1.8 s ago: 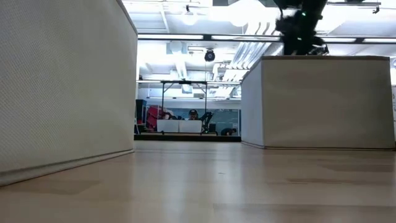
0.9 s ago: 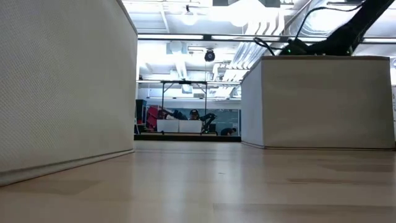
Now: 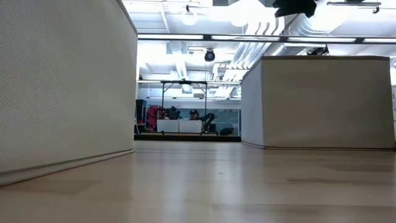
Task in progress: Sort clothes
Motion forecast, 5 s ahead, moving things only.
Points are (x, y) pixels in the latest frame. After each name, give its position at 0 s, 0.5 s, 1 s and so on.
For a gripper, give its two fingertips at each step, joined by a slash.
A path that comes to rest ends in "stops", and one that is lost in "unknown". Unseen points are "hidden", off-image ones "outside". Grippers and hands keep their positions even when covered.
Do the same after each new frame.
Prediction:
beige fabric bin with centre seam: (54, 82) (54, 82) (54, 82) (54, 82) (63, 83) (108, 90) (153, 97) (189, 103) (187, 101) (186, 101) (177, 102)
plain beige fabric bin: (317, 103) (317, 103) (317, 103) (317, 103) (317, 103) (317, 103) (317, 103) (317, 103) (317, 103) (317, 103) (308, 102)
left gripper: outside outside outside outside outside outside outside (212, 92)/(210, 91) (206, 75)/(205, 77) (194, 79)/(194, 79) (181, 80)/(181, 79)
right gripper: (275, 15)/(273, 6) (295, 11)/(295, 8) outside outside outside outside outside outside (288, 17)/(291, 7) (277, 61)/(280, 57) (246, 77)/(248, 75)

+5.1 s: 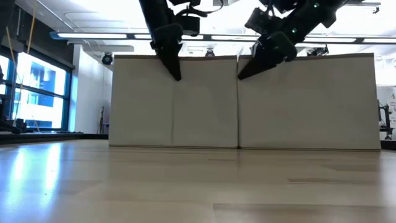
left gripper: (179, 80)/(178, 79) (178, 83)/(177, 82) outside outside outside (118, 8)/(117, 11) (97, 16)/(96, 19) (95, 29)/(94, 32) (96, 44)/(96, 47) (93, 51)/(93, 55) (86, 44)/(85, 47)
right gripper: (239, 78)/(241, 76) (236, 79)/(238, 77) outside outside outside outside (342, 16)/(342, 20) (318, 43)/(319, 46) (314, 51)/(314, 54) (312, 50)/(313, 53) (316, 55)/(316, 58)

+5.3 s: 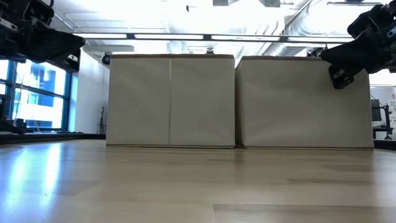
right gripper: (321, 54)/(321, 57) (321, 52)/(321, 55) (321, 50)/(322, 53) (320, 47)/(321, 50) stops

